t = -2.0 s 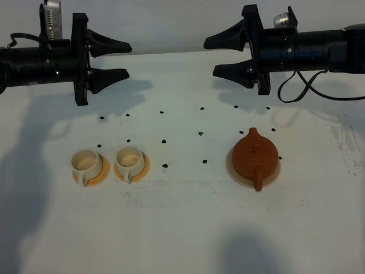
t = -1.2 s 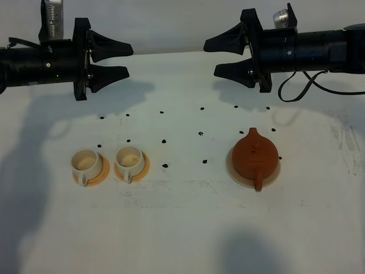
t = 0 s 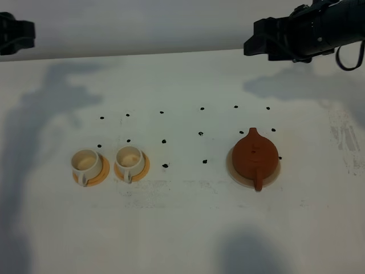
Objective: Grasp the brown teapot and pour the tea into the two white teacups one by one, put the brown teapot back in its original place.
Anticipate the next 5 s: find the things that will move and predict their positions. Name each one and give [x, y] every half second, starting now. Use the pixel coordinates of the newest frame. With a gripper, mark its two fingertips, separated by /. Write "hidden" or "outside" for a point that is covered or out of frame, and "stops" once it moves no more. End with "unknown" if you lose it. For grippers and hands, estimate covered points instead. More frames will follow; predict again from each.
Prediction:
right gripper: [245, 50]/[269, 56] [252, 52]/[269, 56] [236, 69]/[251, 74] [233, 77]/[248, 82] [237, 85]/[253, 89] [245, 76]/[262, 81] [252, 52]/[270, 58] [256, 60]/[274, 68] [265, 89]/[282, 98] [276, 113]/[294, 122] [283, 143]/[302, 152]

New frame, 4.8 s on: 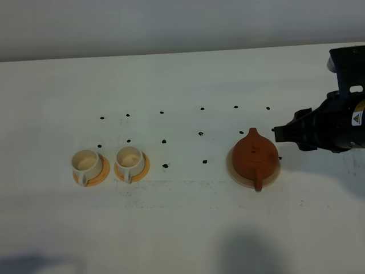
right gripper: [286, 138]/[305, 147] [275, 154]/[295, 162] [258, 161]/[278, 167] [248, 162]/[268, 167] [250, 166]/[271, 171] [247, 168]/[268, 172] [246, 180]/[268, 181] [247, 179]/[270, 178] [249, 178]/[270, 177] [251, 178]/[268, 177] [252, 178]/[266, 177]

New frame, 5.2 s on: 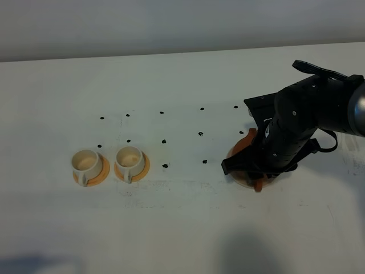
brown teapot: [255, 158] [255, 158] [255, 158] [252, 156] [245, 148] [243, 146] [241, 145] [238, 144] [236, 143] [236, 140] [235, 138]
large round beige coaster: [253, 166] [253, 166] [253, 166] [251, 164] [245, 157] [243, 156] [242, 155] [241, 155] stops
right gripper: [253, 178]/[266, 178] [254, 179]/[263, 179] [254, 180]/[262, 180] [253, 179]/[260, 178] [249, 169]/[256, 168] [248, 167]/[255, 166] [247, 165]/[254, 164] [246, 162]/[252, 161] [244, 159]/[251, 158] [244, 156]/[251, 154] [244, 152]/[251, 150]

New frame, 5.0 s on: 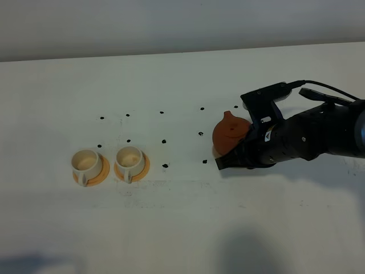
brown teapot: [235, 138] [232, 126] [230, 114] [208, 119] [179, 129] [163, 134] [157, 150] [152, 156] [149, 159] [152, 156] [155, 153]
right gripper: [244, 152]/[251, 150] [242, 139]/[248, 137] [240, 127]/[246, 124] [219, 133]/[225, 129] [192, 144]/[197, 140] [178, 149]/[183, 145] [173, 163]/[177, 157] [170, 166]/[174, 161] [168, 167]/[171, 162] [172, 162]/[175, 157] [175, 158]/[178, 153]

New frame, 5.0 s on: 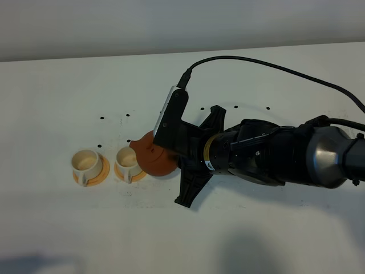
brown teapot: [156, 153] [156, 154] [156, 143] [160, 149] [161, 150] [160, 149] [159, 148] [158, 147] [158, 147] [158, 145] [158, 141]
right gripper: [176, 158]/[178, 153] [177, 157]/[179, 152] [177, 147]/[179, 142] [180, 151]/[181, 146] [181, 151]/[181, 146] [180, 149]/[181, 144] [179, 148]/[180, 142] [179, 146]/[179, 141] [179, 146]/[178, 141] [178, 144]/[178, 139] [177, 140]/[177, 135]

